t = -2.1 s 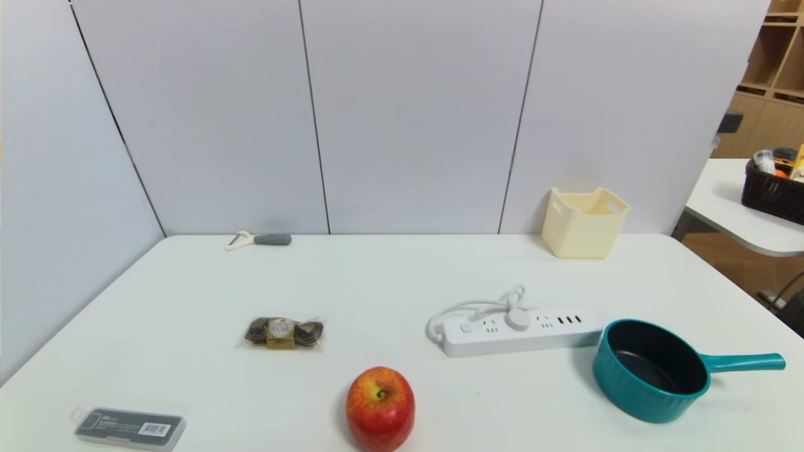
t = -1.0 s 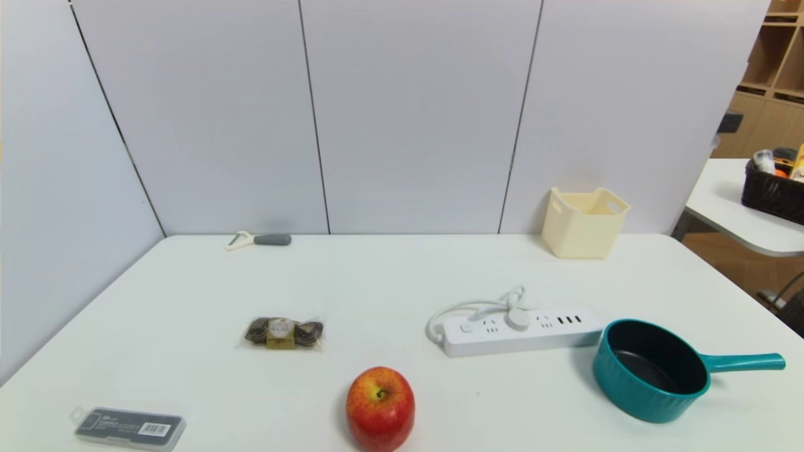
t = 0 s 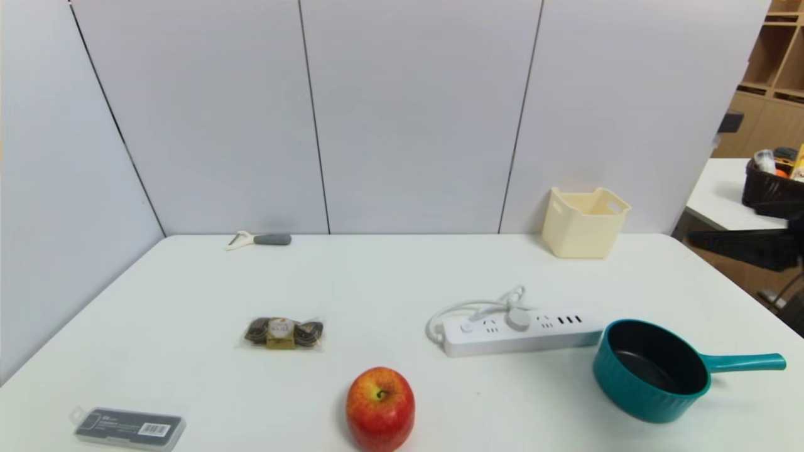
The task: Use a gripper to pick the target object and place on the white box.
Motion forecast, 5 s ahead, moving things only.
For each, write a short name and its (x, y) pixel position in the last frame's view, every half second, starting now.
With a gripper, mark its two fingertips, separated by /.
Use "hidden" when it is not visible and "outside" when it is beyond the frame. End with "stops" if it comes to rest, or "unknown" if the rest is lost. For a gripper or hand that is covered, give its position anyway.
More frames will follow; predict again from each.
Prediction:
robot's right gripper: (684, 246)/(752, 217) (574, 277)/(589, 229) (552, 324)/(543, 265) (528, 328)/(510, 271) (521, 339)/(501, 283) (519, 347)/(496, 292) (522, 352)/(499, 297) (512, 360)/(488, 305) (507, 355)/(487, 304) (509, 357)/(490, 306) (509, 348)/(496, 314)

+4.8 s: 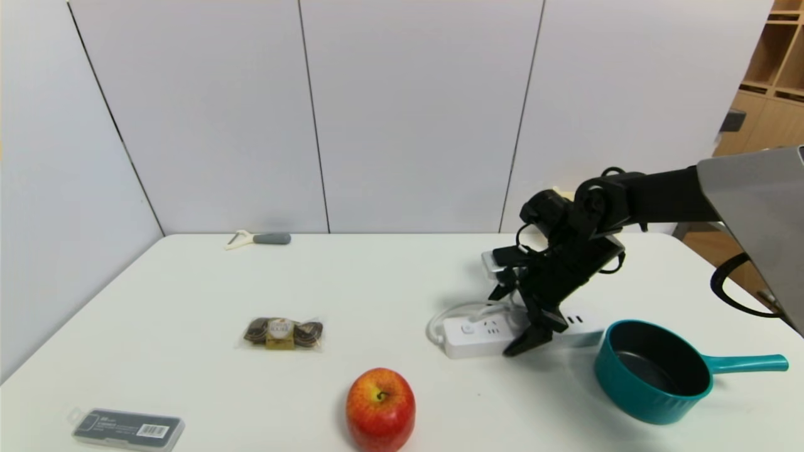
white power strip with cord: (516, 329) (520, 325) (521, 323) (521, 321) (521, 318) (521, 313) (521, 306) (518, 291) (514, 277) (511, 263) (514, 250)
robot's right gripper: (509, 356)/(491, 309) (510, 346)/(499, 316) (509, 340)/(498, 313) (507, 334)/(498, 309) (507, 334)/(498, 309) (504, 323)/(495, 299) (504, 320)/(495, 295) (504, 302)/(496, 279) (504, 289)/(497, 266) (506, 269)/(499, 246) (511, 260)/(505, 236)

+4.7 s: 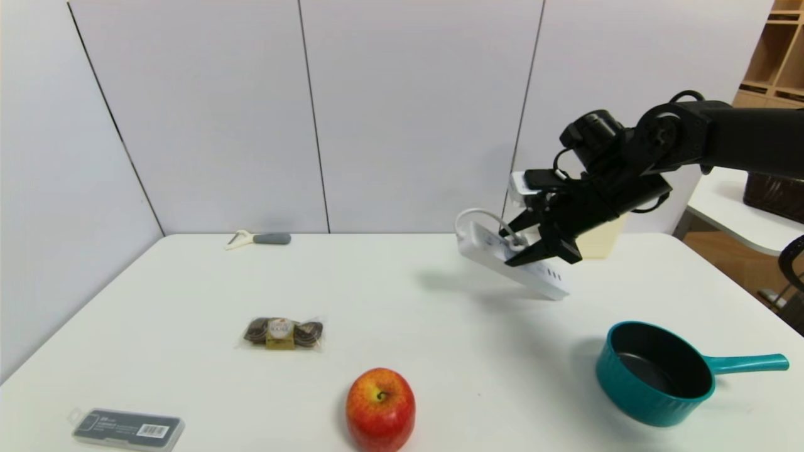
white power strip with cord: (510, 256) (517, 245) (523, 234) (534, 222) (548, 204) (570, 169) (590, 138) (602, 127) (602, 131) (598, 148) (592, 174)
robot's right gripper: (508, 264)/(502, 241) (514, 255)/(509, 231) (529, 243)/(524, 219) (542, 234)/(538, 210) (555, 219)/(552, 194) (587, 191)/(587, 165) (596, 144)/(604, 120) (608, 123)/(620, 104) (606, 130)/(619, 112) (609, 122)/(611, 120) (605, 129)/(606, 127)

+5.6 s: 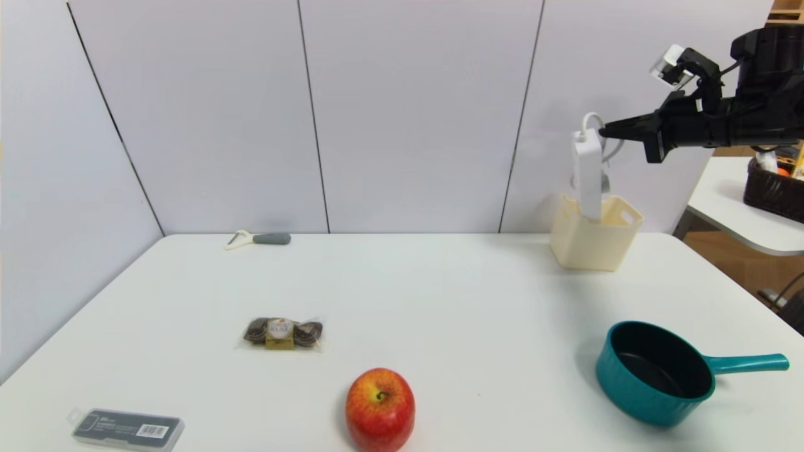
white power strip with cord: (590, 180) (590, 182) (587, 190) (584, 197) (582, 200) stops
robot's right gripper: (602, 132)/(604, 131) (603, 134)/(604, 132) (600, 146)/(601, 144) (593, 156)/(594, 155) (589, 162)/(590, 161) (584, 167)/(592, 158) (581, 169)/(600, 148) (591, 157)/(616, 130) (628, 149)/(658, 120) (715, 168)/(753, 131) (797, 245)/outside

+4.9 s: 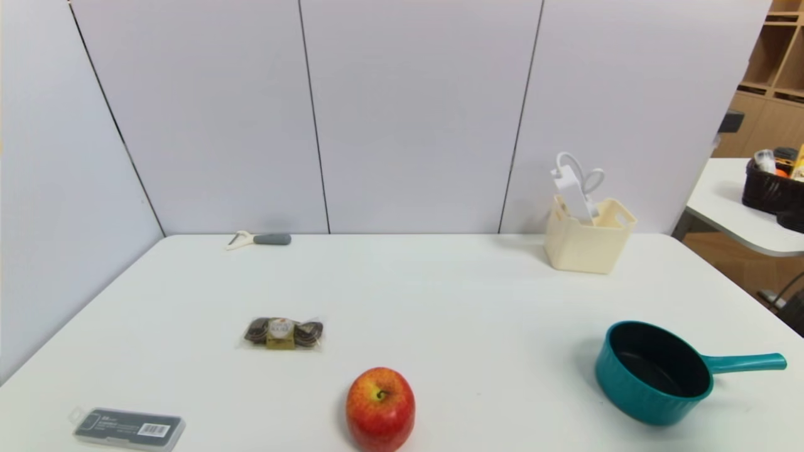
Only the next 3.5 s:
robot's right gripper: (781, 221)/outside outside outside outside outside outside outside outside

